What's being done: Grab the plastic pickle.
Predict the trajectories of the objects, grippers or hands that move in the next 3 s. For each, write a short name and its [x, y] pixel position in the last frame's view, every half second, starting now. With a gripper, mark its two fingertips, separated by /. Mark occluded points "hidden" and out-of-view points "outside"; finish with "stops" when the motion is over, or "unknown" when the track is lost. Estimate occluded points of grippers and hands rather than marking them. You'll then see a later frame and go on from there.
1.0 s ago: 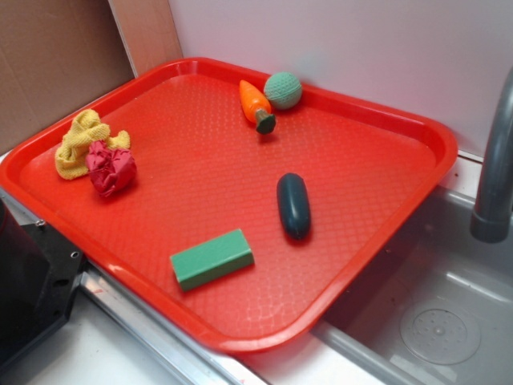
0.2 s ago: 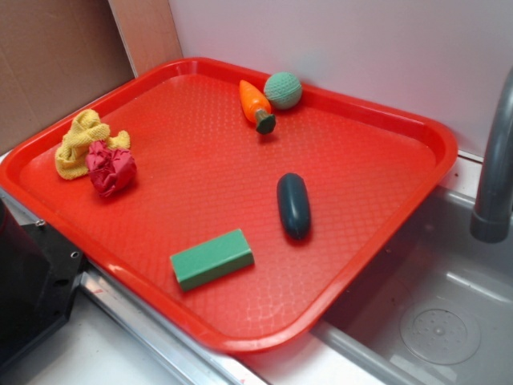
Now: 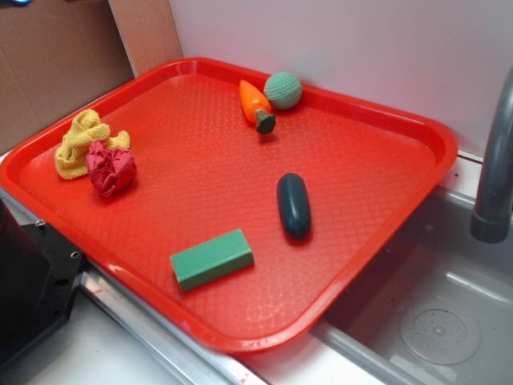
dark green plastic pickle: [293, 206] [293, 206] [293, 206] [295, 206] [301, 205] [251, 114] [151, 0]
robot's right gripper: [41, 13]/[106, 9] [151, 89]/[229, 73] [237, 172]/[309, 158] [278, 220]/[348, 212] [287, 215]/[338, 209] [244, 123]/[286, 123] [161, 11]/[195, 11]

